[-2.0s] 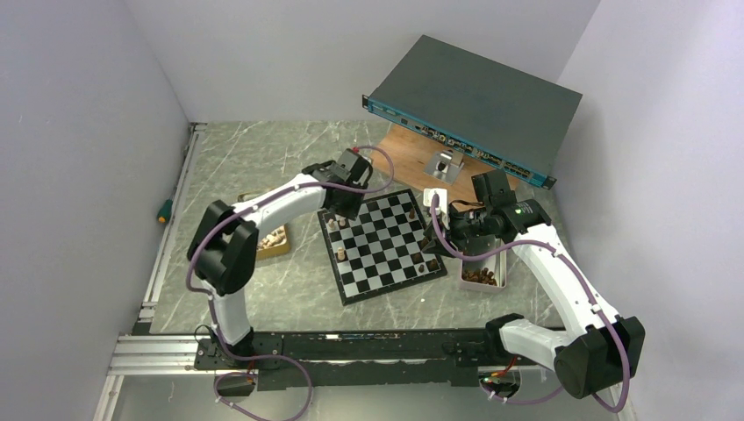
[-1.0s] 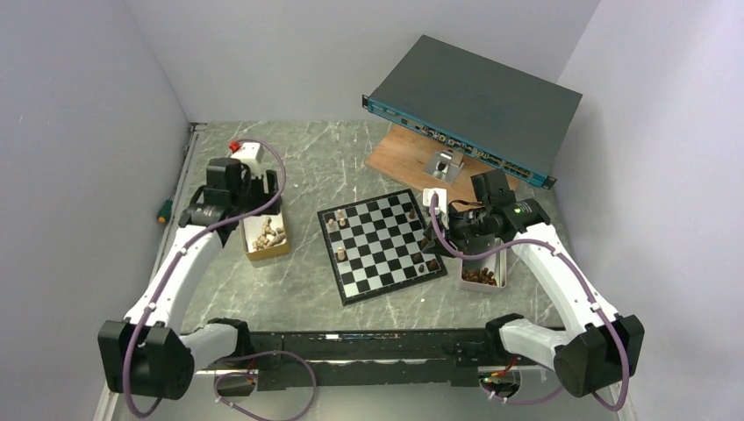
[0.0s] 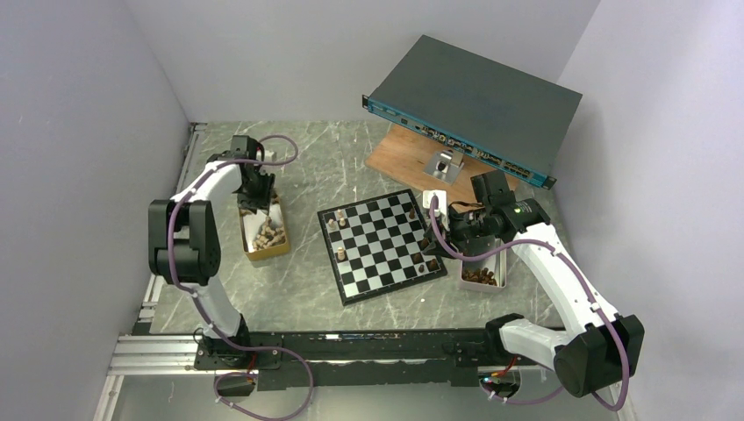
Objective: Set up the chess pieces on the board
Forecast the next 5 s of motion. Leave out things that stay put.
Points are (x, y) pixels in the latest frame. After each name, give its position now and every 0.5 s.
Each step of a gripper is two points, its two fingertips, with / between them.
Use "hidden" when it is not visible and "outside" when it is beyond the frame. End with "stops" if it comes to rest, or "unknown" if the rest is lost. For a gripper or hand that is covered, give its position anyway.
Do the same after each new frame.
light wooden chess piece: (266, 223) (266, 223) (266, 223) (266, 223) (266, 223) (257, 218) (251, 217) (256, 222) (259, 223) (260, 220) (261, 218)
robot's left gripper: (257, 212)/(268, 213) (262, 214)/(271, 215) (265, 218)/(271, 218) (265, 218)/(272, 219) (266, 218)/(268, 218) (257, 206)/(259, 206) (249, 207)/(251, 207) (246, 212)/(248, 211) (251, 213)/(252, 212) (256, 210)/(258, 210) (259, 210)/(260, 209)
robot's right gripper: (423, 252)/(424, 237) (423, 252)/(424, 237) (423, 252)/(424, 237) (423, 252)/(424, 237) (424, 253)/(424, 237) (421, 255)/(421, 239) (377, 250)/(374, 235) (293, 232)/(295, 221) (265, 224)/(273, 215) (263, 230)/(271, 218) (264, 232)/(270, 222)

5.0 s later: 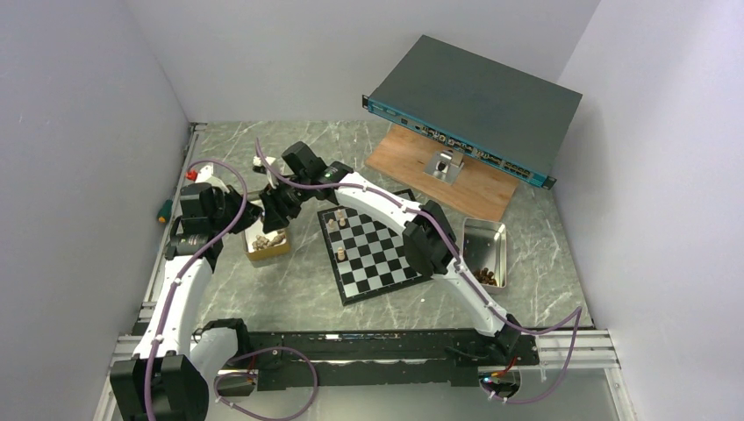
light wooden chess piece: (262, 217) (260, 217) (258, 220) (263, 220) (282, 216) (330, 238) (346, 275) (349, 289) (352, 287) stops
robot's left gripper: (259, 210)/(260, 209) (256, 210)/(258, 210) (253, 213)/(255, 212) (246, 213)/(248, 212) (281, 208)/(282, 208) (327, 234)/(328, 235) (352, 282)/(353, 284) stops
robot's right gripper: (264, 231)/(270, 223) (263, 230)/(267, 225) (267, 235)/(269, 232) (274, 240)/(277, 230) (332, 258)/(326, 239) (375, 261)/(368, 238) (386, 256)/(379, 233) stops

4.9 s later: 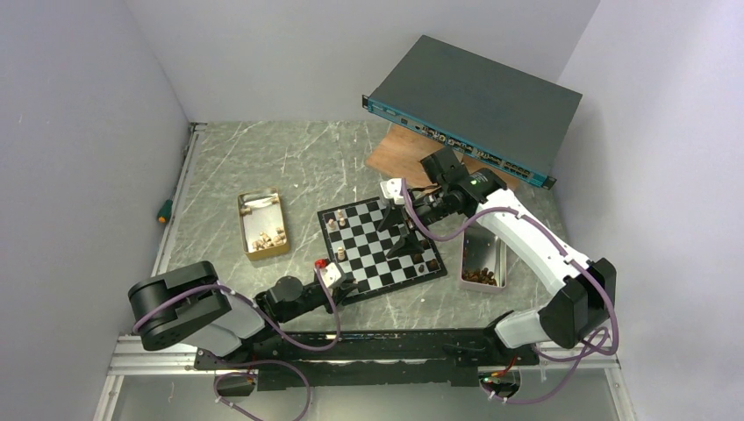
robot's left gripper: (357, 282)/(358, 284) (354, 279)/(357, 283) (349, 271)/(357, 281) (344, 266)/(361, 282) (342, 277)/(360, 289) (345, 279)/(358, 287) (349, 281)/(357, 286) (354, 282)/(357, 284) (351, 283)/(354, 285) stops

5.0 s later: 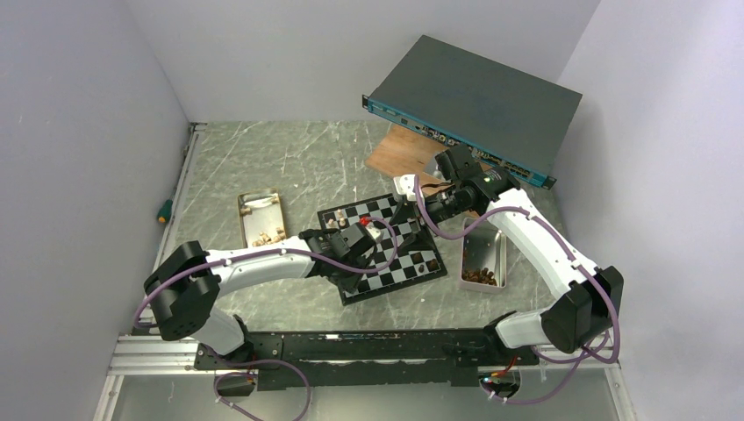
robot's left gripper: (347, 283)/(355, 289) (336, 258)/(360, 271) (292, 215)/(323, 226) (273, 210)/(306, 222) (264, 211)/(298, 223) stops
robot's right gripper: (396, 250)/(389, 225) (397, 252)/(390, 226) (403, 245)/(398, 219) (418, 244)/(416, 212) (431, 249)/(433, 216) (432, 253)/(435, 221) (435, 250)/(439, 218) (447, 251)/(455, 225) (478, 252)/(489, 240) (480, 266)/(486, 260) (477, 271)/(481, 266)

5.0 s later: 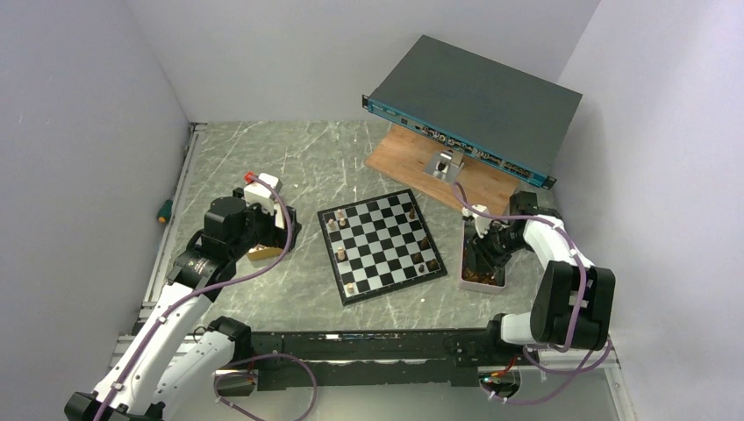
dark brown chess piece: (485, 273) (485, 273) (482, 266) (452, 247) (428, 243) (413, 245) stops
robot's right gripper: (477, 271)/(481, 265) (477, 269)/(479, 268) (482, 258)/(483, 257) (459, 240)/(460, 239) (418, 242)/(418, 241) (411, 242)/(411, 241) (411, 243)/(411, 242) (412, 244)/(412, 243) (411, 245)/(412, 244) (409, 250)/(413, 240) (415, 233)/(423, 210)

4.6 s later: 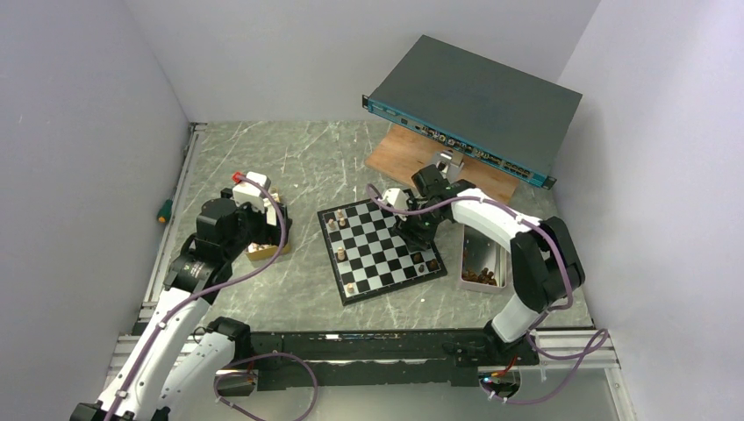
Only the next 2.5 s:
robot's right gripper: (409, 250)/(414, 236) (424, 227)/(435, 200) (452, 215)/(479, 189) (462, 202)/(493, 184) (471, 194)/(504, 181) (473, 195)/(506, 183)

